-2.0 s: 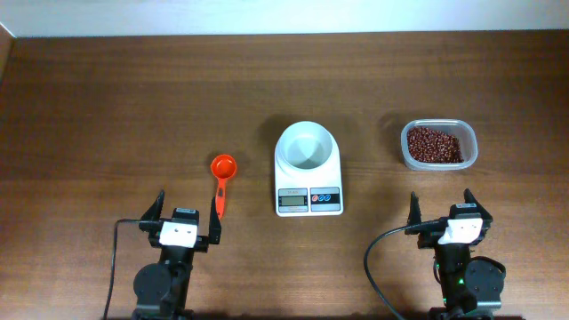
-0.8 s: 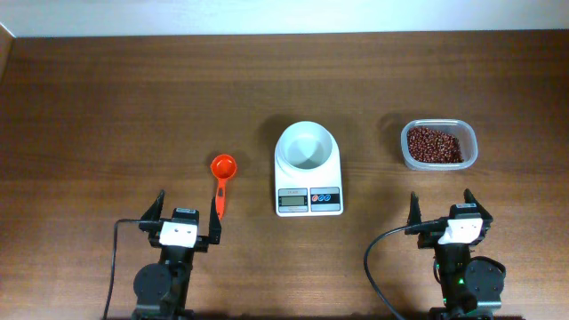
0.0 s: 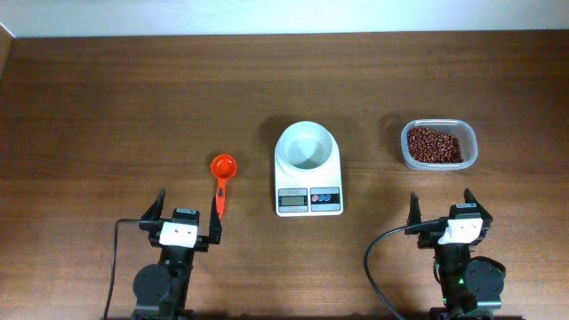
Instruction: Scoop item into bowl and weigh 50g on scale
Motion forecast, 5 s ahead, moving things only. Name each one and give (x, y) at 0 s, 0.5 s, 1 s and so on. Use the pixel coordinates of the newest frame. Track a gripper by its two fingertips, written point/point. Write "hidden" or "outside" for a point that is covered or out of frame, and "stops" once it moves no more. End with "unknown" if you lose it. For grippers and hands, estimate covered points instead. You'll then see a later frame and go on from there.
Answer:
robot's left gripper: (167, 194)/(214, 200) (148, 183)/(202, 187) (118, 135)/(187, 154) (194, 98)/(236, 110) (226, 150)/(226, 150) (221, 186)/(231, 185) (207, 186)/(243, 184) (221, 186)/(235, 186) (225, 184)/(236, 184) (223, 183)/(233, 183) (225, 183)/(231, 182)

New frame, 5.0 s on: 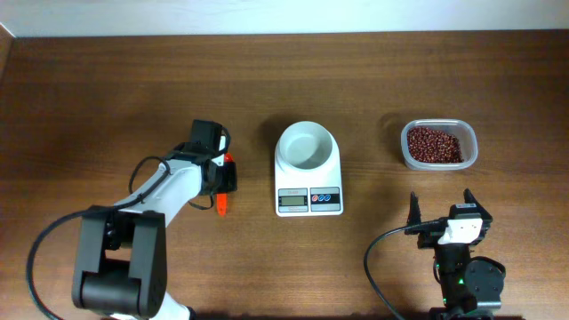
orange measuring scoop: (221, 176) (227, 121) (236, 114) (246, 118) (256, 121) (266, 124) (268, 124) (272, 131) (405, 113) (460, 137) (456, 140)
robot's left gripper: (225, 183)/(231, 182) (233, 122)/(237, 117) (247, 124)/(250, 119) (255, 127)/(256, 121) (263, 131)/(263, 124) (276, 137)/(276, 130) (277, 138)/(277, 131) (274, 154)/(280, 110) (241, 127)/(268, 102) (247, 125)/(260, 122) (247, 126)/(261, 123)
robot's right gripper: (414, 193)/(463, 191) (414, 193)/(463, 191) (405, 196)/(454, 188) (406, 167)/(447, 167) (307, 159)/(331, 150) (269, 142)/(288, 135) (275, 139)/(284, 136) (280, 138)/(280, 138) (407, 115)/(407, 115) (463, 135)/(463, 135) (449, 137)/(460, 138)

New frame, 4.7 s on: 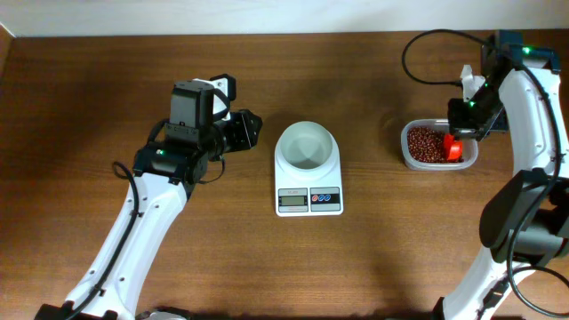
robot's left gripper: (248, 126)/(261, 123) (247, 126)/(261, 123) (247, 126)/(261, 123) (247, 126)/(261, 123) (300, 148)/(300, 148) (325, 177)/(325, 177) (336, 183)/(336, 183) (332, 177)/(332, 177) (323, 180)/(323, 180) (329, 204)/(329, 204) (321, 201)/(321, 201)
robot's right gripper: (458, 137)/(458, 137) (446, 139)/(462, 140) (446, 139)/(461, 140) (448, 140)/(450, 141) (445, 138)/(454, 138) (449, 138)/(449, 138) (436, 135)/(462, 136) (428, 134)/(470, 137) stops

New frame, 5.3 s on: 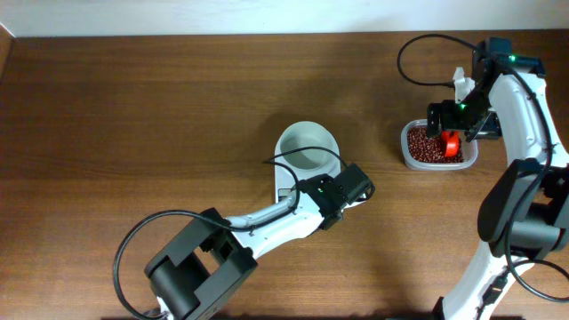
robot's left gripper: (323, 196)/(323, 196) (323, 201)/(323, 201) (321, 200)/(321, 200) (319, 195)/(319, 195) (320, 200)/(320, 200) (324, 208)/(324, 208) (212, 124)/(212, 124) (209, 153)/(209, 153) (218, 157)/(218, 157) (219, 155)/(219, 155) (219, 143)/(219, 143)

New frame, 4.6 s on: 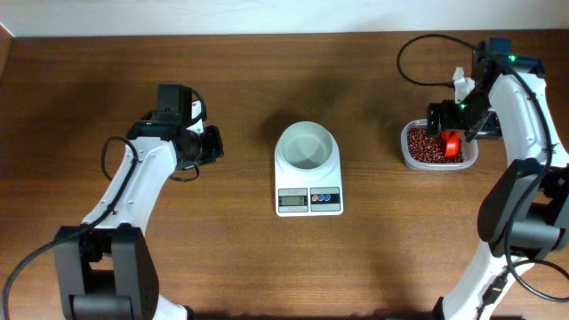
robot's left gripper: (219, 154)/(219, 154) (219, 141)/(219, 141) (241, 167)/(241, 167) (298, 182)/(298, 182) (294, 210)/(313, 220) (282, 208)/(320, 227) stops
robot's right gripper: (428, 134)/(470, 136) (428, 134)/(470, 137) (428, 134)/(470, 137) (428, 134)/(470, 136) (428, 134)/(470, 136) (428, 134)/(470, 136) (428, 134)/(470, 137) (428, 133)/(470, 135) (438, 137)/(461, 138) (449, 138)/(450, 138) (450, 136)/(450, 136)

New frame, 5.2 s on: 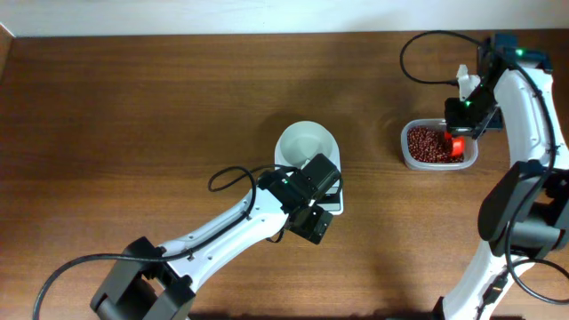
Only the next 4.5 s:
robot's right gripper: (455, 135)/(455, 135) (455, 136)/(455, 136) (450, 141)/(450, 141) (452, 146)/(452, 146) (468, 143)/(468, 143) (473, 146)/(473, 146) (473, 143)/(473, 143) stops

